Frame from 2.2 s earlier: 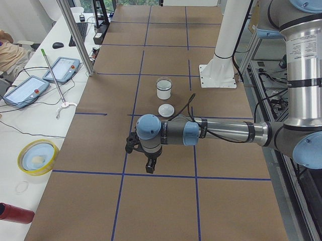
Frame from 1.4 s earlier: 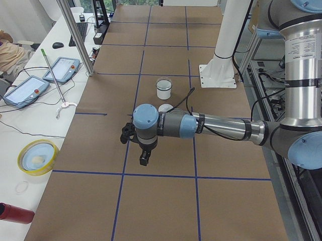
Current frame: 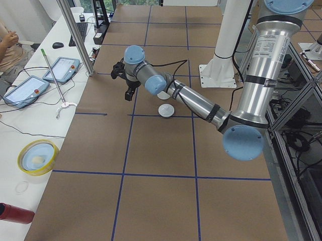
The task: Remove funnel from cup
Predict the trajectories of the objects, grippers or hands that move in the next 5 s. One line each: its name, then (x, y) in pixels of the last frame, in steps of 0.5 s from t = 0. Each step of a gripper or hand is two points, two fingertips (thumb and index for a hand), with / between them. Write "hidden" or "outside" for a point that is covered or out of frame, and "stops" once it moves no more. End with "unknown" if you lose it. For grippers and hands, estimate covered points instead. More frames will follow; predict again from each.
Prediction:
clear glass funnel: hidden hidden hidden (164, 84) (164, 84) (164, 84) (161, 77) (157, 67) (133, 77) (117, 84) (116, 87)
person's hand: (15, 32)/(18, 36) (33, 36)/(36, 39) (51, 39)/(55, 42) (60, 41)/(65, 44) stops
robot's left gripper: (130, 100)/(137, 88) (147, 81)/(149, 70) (161, 80)/(161, 71) (163, 81)/(163, 75) (164, 81)/(163, 76) (163, 79)/(163, 78) (164, 73)/(164, 73) (154, 61)/(154, 61) (129, 64)/(129, 63) (111, 81)/(111, 80) (109, 87)/(108, 86)

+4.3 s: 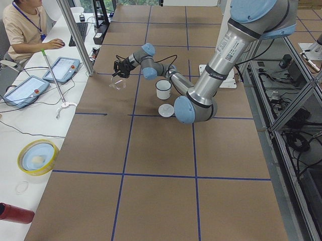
clear glass funnel: (118, 83) (116, 86) (114, 90) (113, 93) stops
robot's left gripper: (114, 76)/(114, 76) (109, 86)/(108, 86) (112, 89)/(107, 82) (123, 84)/(119, 72) (140, 87)/(140, 76) (151, 102)/(152, 92) (159, 109)/(160, 99) (164, 111)/(165, 102) (165, 112)/(166, 102) (166, 111)/(166, 105) (166, 111)/(166, 105)

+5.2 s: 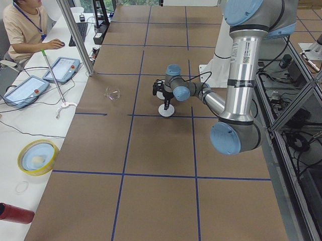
round white lid: (166, 110) (165, 101) (164, 91) (163, 83) stops
robot's left gripper: (166, 109)/(166, 106) (166, 102)/(167, 98) (165, 90)/(165, 87) (161, 80)/(161, 77) (161, 81)/(160, 78) (164, 82)/(163, 79) stops

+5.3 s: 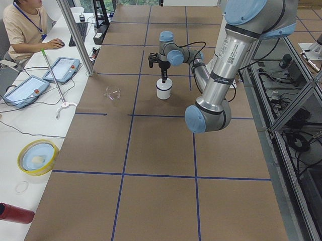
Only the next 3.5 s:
person's hand: (60, 41)/(65, 44) (61, 40)/(65, 41) (62, 38)/(66, 38) (62, 37)/(66, 34) (61, 40)/(65, 42) stops
robot's left gripper: (164, 83)/(163, 79) (164, 83)/(163, 79) (163, 83)/(162, 75) (152, 92)/(156, 81) (137, 129)/(144, 116) (145, 169)/(148, 152) (148, 171)/(149, 153) (146, 169)/(148, 151)

